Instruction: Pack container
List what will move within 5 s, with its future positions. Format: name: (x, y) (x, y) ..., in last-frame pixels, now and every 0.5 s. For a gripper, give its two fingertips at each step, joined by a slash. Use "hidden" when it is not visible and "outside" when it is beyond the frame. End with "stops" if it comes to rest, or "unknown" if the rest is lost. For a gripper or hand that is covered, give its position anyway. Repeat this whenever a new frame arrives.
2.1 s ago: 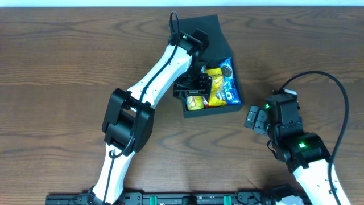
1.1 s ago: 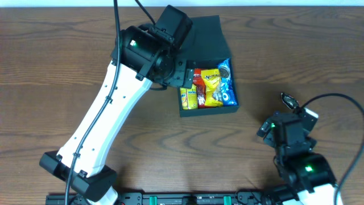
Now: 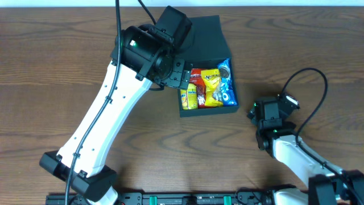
blue Eclipse gum pack: hidden hidden hidden hidden hidden hidden (233, 104) (211, 101) (209, 100) (211, 100) hidden
robot's left gripper: (149, 71)/(181, 78) (149, 70)/(181, 79) (149, 70)/(181, 79) (149, 70)/(181, 79) (147, 69)/(179, 78) (141, 70)/(174, 78) (114, 73)/(150, 77) (113, 76)/(149, 79) stops
robot's right gripper: (261, 108)/(284, 123) (262, 107)/(281, 119) (265, 110)/(279, 119) (268, 112)/(276, 117) (268, 111)/(276, 117) (268, 99)/(278, 103) (227, 95)/(237, 98) (202, 94)/(212, 95) (203, 101)/(213, 101) (197, 103)/(221, 102) (193, 96)/(221, 94)

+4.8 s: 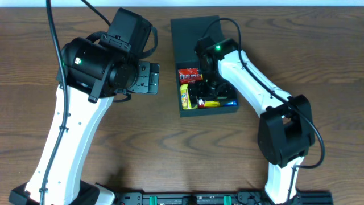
small black wrapped candy: hidden (290, 101) (290, 101) (290, 101) (290, 101) (290, 101) (290, 101) (290, 101) (291, 102) (292, 102) (292, 93)
robot's right gripper: (194, 106)/(220, 104) (231, 92)/(264, 88) (288, 79)/(322, 80) (281, 79)/(308, 72) (281, 99)/(304, 94) (284, 100)/(308, 97) (283, 105)/(306, 103) (283, 105)/(298, 103) (287, 104)/(294, 103) (289, 104)/(292, 103) (287, 86)/(288, 86)

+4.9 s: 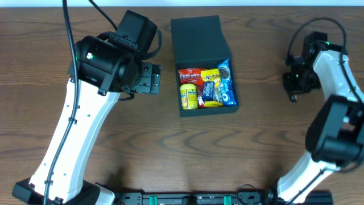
small black wrapped candy: (292, 93) hidden hidden hidden hidden (209, 75) stops
robot's left gripper: (114, 77)/(149, 81) (114, 77)/(149, 81) (115, 77)/(150, 81) (115, 77)/(150, 81) (110, 68)/(145, 70) (91, 54)/(114, 43) (155, 52)/(169, 43) (174, 50)/(187, 40) (187, 51)/(199, 43) (180, 45)/(196, 43) (182, 37)/(200, 41)
robot's right gripper: (291, 93)/(292, 92) (238, 75)/(238, 75) (215, 71)/(215, 71) (203, 76)/(208, 77) (193, 74)/(219, 75) (224, 75)/(257, 73) (233, 83)/(268, 80) (236, 82)/(271, 79) (244, 84)/(280, 80) (250, 83)/(286, 81) (251, 83)/(287, 80)

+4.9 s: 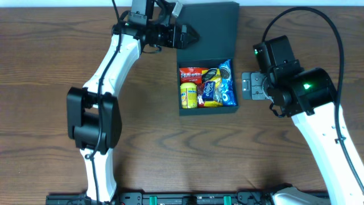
dark green box with hinged lid: (208, 59) (208, 76) (208, 87) (208, 87) (208, 87) (208, 87) (208, 87) (205, 86) (200, 86) (196, 86) (196, 86)
robot's left gripper: (180, 36)/(198, 39) (188, 48)/(210, 58) (169, 76)/(196, 91) (164, 89)/(189, 99) (165, 95)/(190, 103) (144, 87)/(170, 90) (147, 82)/(170, 84) (149, 81)/(172, 83) (144, 83)/(168, 83) (141, 84)/(165, 85) (141, 84)/(165, 85)
robot's right gripper: (250, 83)/(286, 81) (265, 79)/(301, 81) (260, 79)/(295, 81) (245, 97)/(275, 98) (241, 100)/(270, 101) (255, 89)/(283, 95) (246, 96)/(272, 101) (242, 91)/(267, 97) (231, 92)/(256, 94) stops

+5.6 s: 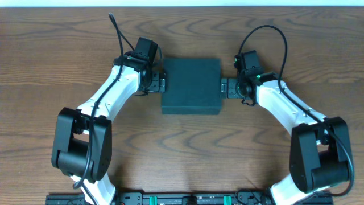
robot's left gripper: (135, 85)/(160, 86) (134, 85)/(159, 86) (132, 78)/(159, 79) (121, 89)/(154, 96) (96, 136)/(130, 143) (94, 149)/(128, 156) stops
robot's right gripper: (223, 90)/(249, 90) (223, 90)/(248, 91) (232, 79)/(259, 82) (259, 102)/(295, 99) (272, 149)/(308, 139) (259, 158)/(292, 141) (249, 158)/(280, 135) (253, 146)/(285, 136) (253, 149)/(284, 141) (249, 154)/(278, 147) (249, 154)/(278, 147)

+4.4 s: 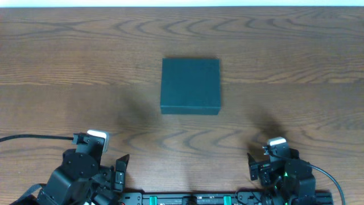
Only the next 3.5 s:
robot's left gripper: (94, 149)/(128, 156) (94, 149)/(128, 156) (85, 148)/(120, 152) (91, 149)/(120, 143) (96, 154)/(124, 151) stops

